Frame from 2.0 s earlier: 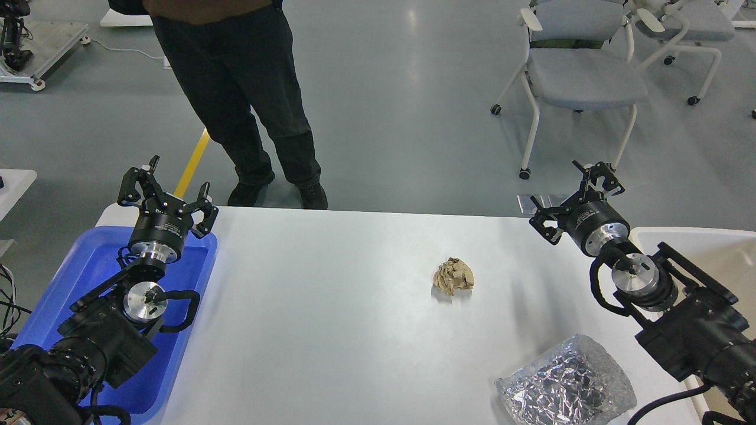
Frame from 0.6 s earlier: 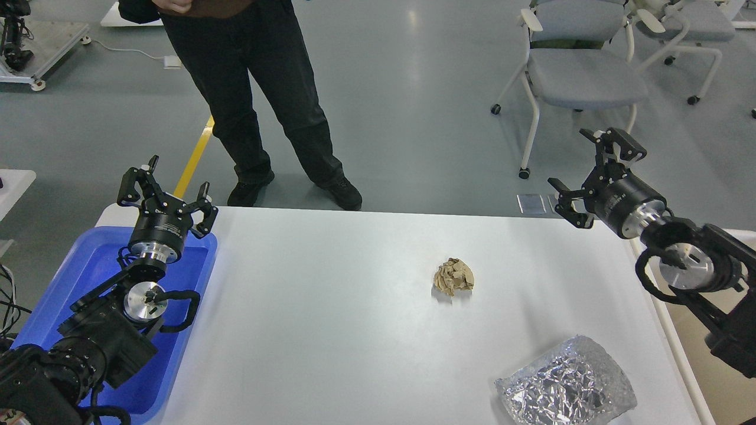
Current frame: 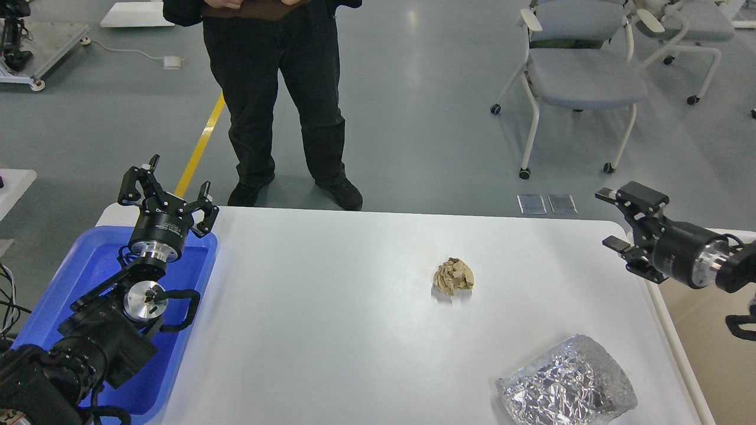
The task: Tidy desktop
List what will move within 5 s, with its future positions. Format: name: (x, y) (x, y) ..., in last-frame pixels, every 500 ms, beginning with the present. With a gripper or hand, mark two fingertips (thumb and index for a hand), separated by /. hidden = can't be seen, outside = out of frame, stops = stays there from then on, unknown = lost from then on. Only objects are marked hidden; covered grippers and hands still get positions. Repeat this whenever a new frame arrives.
crumpled silver foil bag: (567, 382) (567, 382) (567, 382) (567, 382) (567, 382) (567, 382) (567, 382) (566, 382) (561, 379) (553, 370) (571, 322)
human hand on the left: (241, 0)/(239, 7) (240, 4)/(237, 10) (218, 9)/(214, 16) (194, 11)/(189, 19) (170, 14)/(166, 25) (146, 32)/(142, 41) (165, 36)/(161, 44) (167, 41)/(163, 50) (157, 49)/(153, 62) (181, 50)/(174, 59) outside
human hand on the right: (283, 0)/(288, 4) (280, 3)/(286, 7) (272, 6)/(279, 11) (269, 6)/(276, 11) (286, 2)/(290, 7) (307, 0)/(313, 5) (308, 8)/(316, 16) (290, 11)/(297, 19) (273, 12)/(280, 19) (274, 11)/(281, 17) outside
robot's right gripper: (606, 186)/(609, 228) (647, 261)/(671, 289) (626, 315)/(663, 322) (599, 325)/(636, 321) (589, 335)/(626, 328) (588, 338)/(626, 335) (583, 344)/(619, 342) (583, 348)/(613, 347) (596, 353)/(597, 353) (593, 350)/(593, 350) (603, 320)/(603, 320)

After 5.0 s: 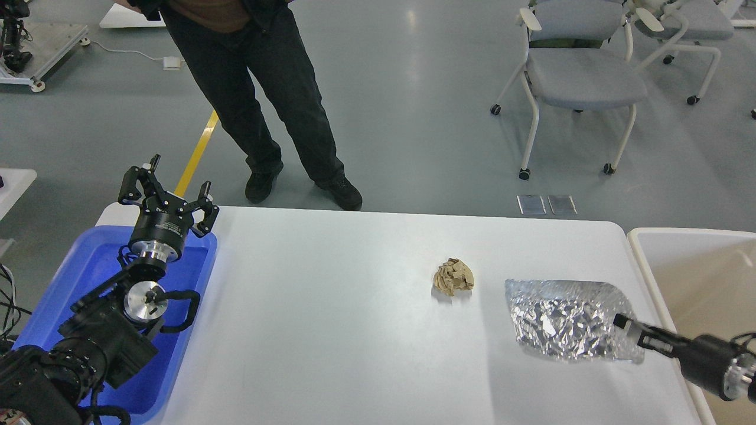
crumpled silver foil bag: (572, 320) (645, 240) (722, 196) (750, 221) (750, 279) (738, 308) hidden hidden hidden hidden hidden
human hand on the left: outside (165, 6)/(161, 14) (175, 14)/(166, 20) (182, 5)/(174, 12) (177, 1)/(171, 7) (167, 21)/(161, 28) (169, 37)/(162, 46) (157, 22)/(152, 29) outside outside (185, 38)/(177, 46)
robot's right gripper: (606, 317)/(606, 317) (680, 244)/(680, 244) outside outside outside outside outside outside/(751, 333) (724, 201)/(690, 239) (619, 146)/(582, 184) (551, 121)/(509, 154)

